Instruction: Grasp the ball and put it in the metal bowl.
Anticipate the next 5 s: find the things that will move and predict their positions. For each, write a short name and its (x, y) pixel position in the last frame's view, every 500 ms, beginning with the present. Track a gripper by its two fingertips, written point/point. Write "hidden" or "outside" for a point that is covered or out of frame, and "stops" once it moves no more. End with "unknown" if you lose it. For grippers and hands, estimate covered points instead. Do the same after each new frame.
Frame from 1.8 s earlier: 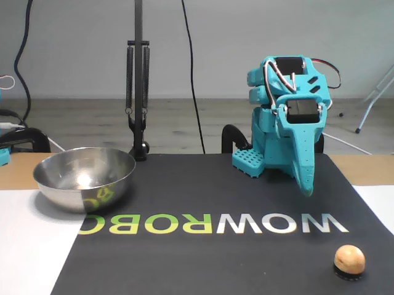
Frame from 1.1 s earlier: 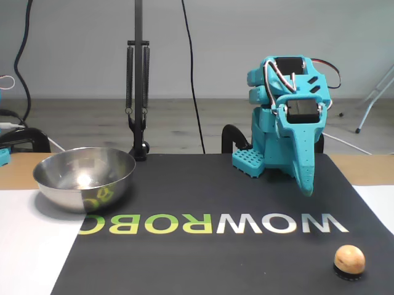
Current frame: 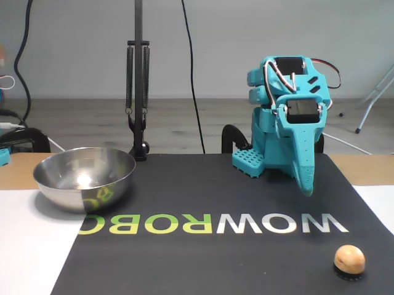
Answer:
gripper: (307, 191)/(307, 190) (307, 191)/(307, 190) (307, 191)/(307, 191) (307, 188)/(307, 187) (309, 142)/(309, 142) (317, 131)/(317, 131) (336, 165)/(336, 165) (339, 183)/(339, 183) (343, 184)/(343, 184) (349, 190)/(349, 190) (345, 199)/(345, 199)

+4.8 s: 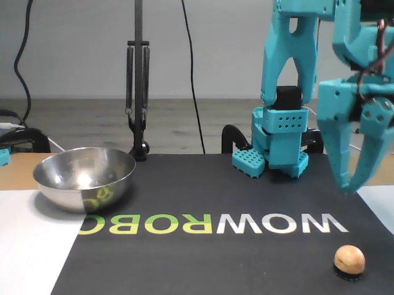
gripper: (347, 193)/(347, 193) (344, 201)/(344, 201) (340, 210)/(340, 210) (346, 218)/(346, 218) (344, 224)/(344, 224) (340, 224)/(340, 224) (331, 226)/(340, 229) (331, 227)/(343, 230) (330, 228)/(355, 236) (329, 228)/(354, 236) (321, 243)/(347, 253)

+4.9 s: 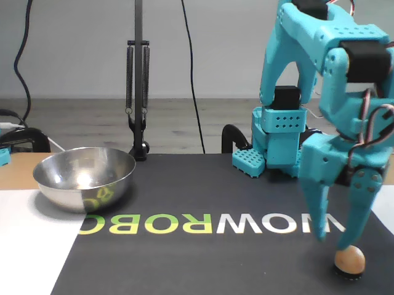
wooden ball with black base: (350, 262) (350, 262) (350, 262) (350, 262) (351, 262) (351, 263) (351, 263) (351, 263) (358, 261) (365, 260) (370, 259)
gripper: (324, 242)/(350, 251) (322, 243)/(348, 252) (326, 243)/(352, 252) (327, 240)/(353, 249) (326, 239)/(364, 253) (320, 244)/(359, 258) (319, 250)/(357, 266) (319, 250)/(357, 266) (314, 232)/(351, 247) (311, 231)/(348, 247) (323, 221)/(364, 234)

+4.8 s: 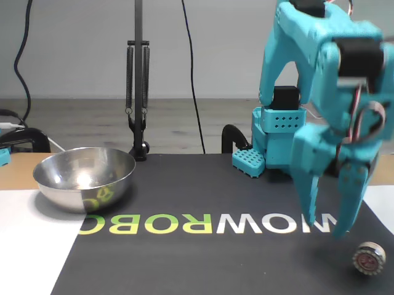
wooden ball with black base: (369, 259) (370, 259) (371, 259) (372, 259) (372, 259) (374, 259) (378, 262) (380, 263) (381, 267) (382, 273) (384, 279)
gripper: (314, 227)/(353, 243) (329, 217)/(371, 230) (338, 216)/(387, 230) (339, 219)/(389, 235) (341, 228)/(392, 244) (342, 232)/(391, 248) (345, 239)/outside (344, 238)/outside (339, 241)/outside (339, 246)/outside (330, 255)/(362, 268)

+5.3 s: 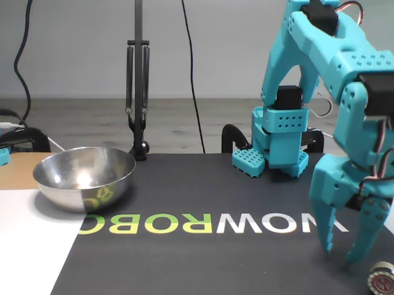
gripper: (329, 255)/(362, 268) (337, 236)/(372, 248) (346, 227)/outside (348, 226)/outside (350, 232)/outside (347, 242)/outside (347, 243)/outside (347, 243)/outside (346, 243)/outside (348, 248)/outside (357, 249)/outside

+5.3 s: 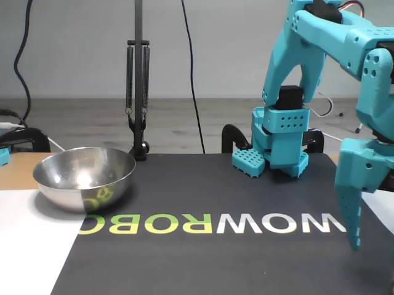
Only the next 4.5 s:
wooden ball with black base: hidden (393, 283) hidden hidden hidden (393, 293) (393, 294) (392, 294) hidden hidden
gripper: (359, 249)/outside (364, 249)/outside (378, 265)/outside (379, 266)/outside (379, 266)/outside (379, 264)/outside (376, 275)/outside (373, 276)/outside (360, 276)/outside (361, 276)/outside

